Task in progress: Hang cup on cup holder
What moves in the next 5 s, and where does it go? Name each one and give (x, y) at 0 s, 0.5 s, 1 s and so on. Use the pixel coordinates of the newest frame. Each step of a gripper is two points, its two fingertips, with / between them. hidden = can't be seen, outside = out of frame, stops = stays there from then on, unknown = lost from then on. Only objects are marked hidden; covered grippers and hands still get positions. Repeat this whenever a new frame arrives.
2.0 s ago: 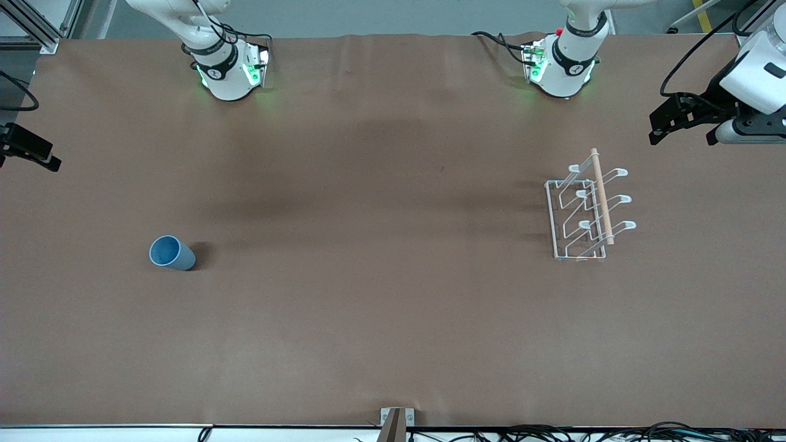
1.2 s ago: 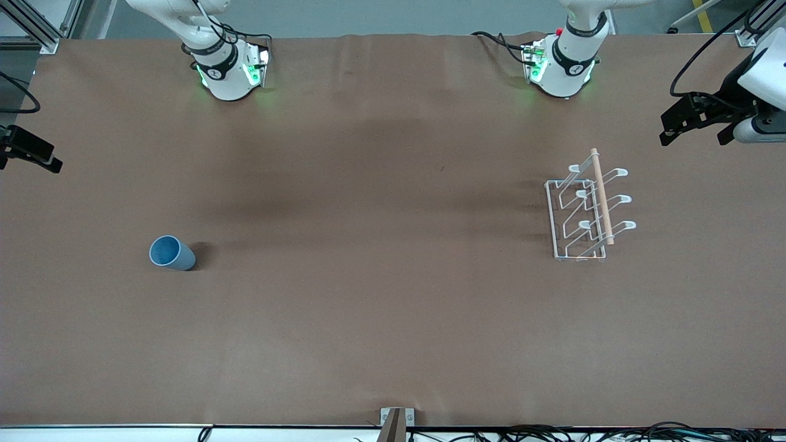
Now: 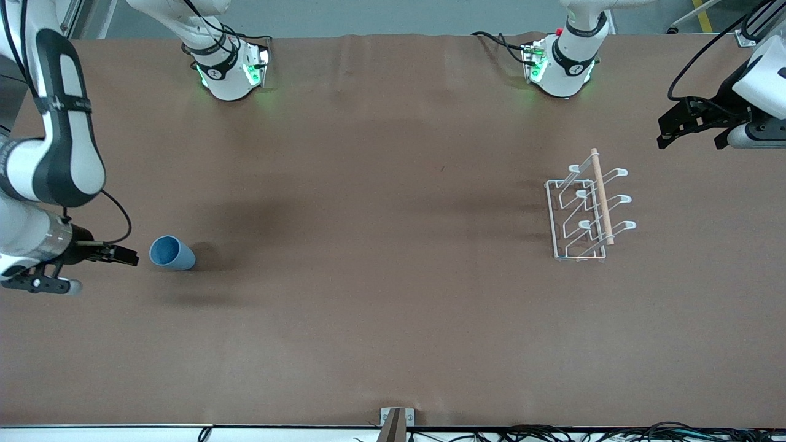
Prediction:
blue cup: (172, 253) (172, 253) (172, 253) (172, 253) (176, 255) (189, 231) (251, 200) (324, 162) (360, 146) (376, 139) (377, 138)
robot's left gripper: (662, 145)/(714, 145) (661, 146)/(713, 146) (661, 146)/(713, 146) (660, 145)/(713, 145) (660, 145)/(713, 145) (660, 145)/(713, 145) (621, 145)/(673, 150) (544, 134)/(593, 148) (489, 114)/(534, 136) (436, 96)/(477, 124) (399, 86)/(437, 119)
robot's right gripper: (96, 256)/(133, 261) (114, 248)/(147, 253) (131, 244)/(161, 248) (144, 247)/(168, 250) (159, 251)/(161, 251) (168, 234)/(170, 233) (233, 204)/(235, 203) (316, 169)/(317, 168) (352, 152)/(353, 150) (362, 148)/(362, 146) (362, 147)/(363, 146)

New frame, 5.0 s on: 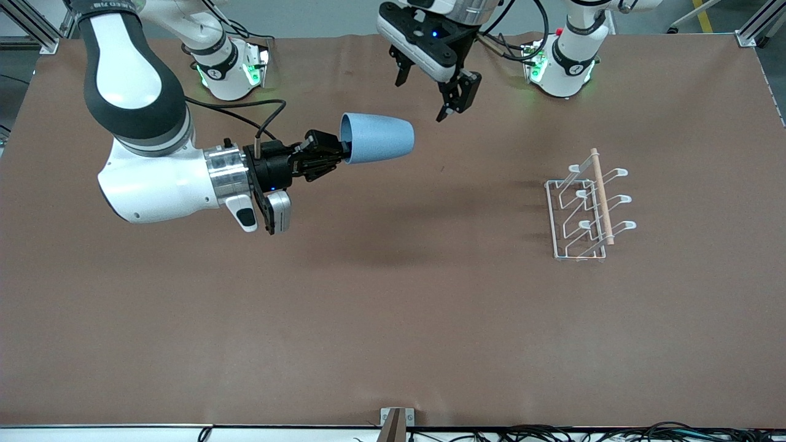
blue cup: (377, 138) (376, 138) (375, 138) (373, 138) (372, 138) (369, 138) (369, 140) (398, 152) (488, 177) (555, 192) (581, 198)
robot's left gripper: (400, 86)/(438, 119) (395, 93)/(431, 126) (394, 96)/(426, 130) (377, 114)/(407, 150) (368, 123)/(395, 158) (367, 135)/(388, 164) (368, 137)/(387, 164) (399, 146)/(420, 172) (493, 163)/(514, 186) (566, 173)/(584, 197) (597, 187)/(608, 212)
robot's right gripper: (362, 147)/(363, 146) (361, 147)/(362, 146) (358, 147)/(359, 145) (358, 147)/(358, 145) (357, 147)/(357, 146) (356, 146)/(356, 144) (352, 146)/(354, 139) (322, 163)/(328, 141) (242, 191)/(259, 174) (126, 207)/(158, 196) (59, 206)/(102, 198)

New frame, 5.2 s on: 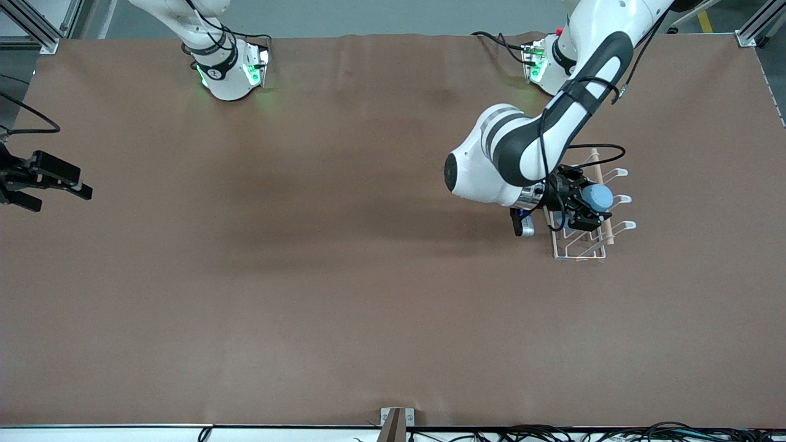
blue cup: (591, 200) (597, 208) (595, 212) (588, 218) (576, 225) stops
robot's left gripper: (602, 189)/(612, 215) (611, 197)/(620, 223) (612, 202)/(621, 228) (602, 204)/(613, 231) (595, 206)/(614, 234) (585, 211)/(624, 230) (573, 215)/(623, 220) (597, 205)/(654, 204) (636, 183)/(694, 179) (675, 145)/(731, 139) (664, 131)/(718, 128)
robot's right gripper: (43, 206)/(90, 195) (67, 191)/(113, 186) (86, 176)/(131, 178) (67, 168)/(114, 171) (68, 167)/(115, 171) (69, 167)/(116, 171) (68, 167)/(116, 171) (67, 168)/(114, 171) (59, 171)/(106, 175) stops

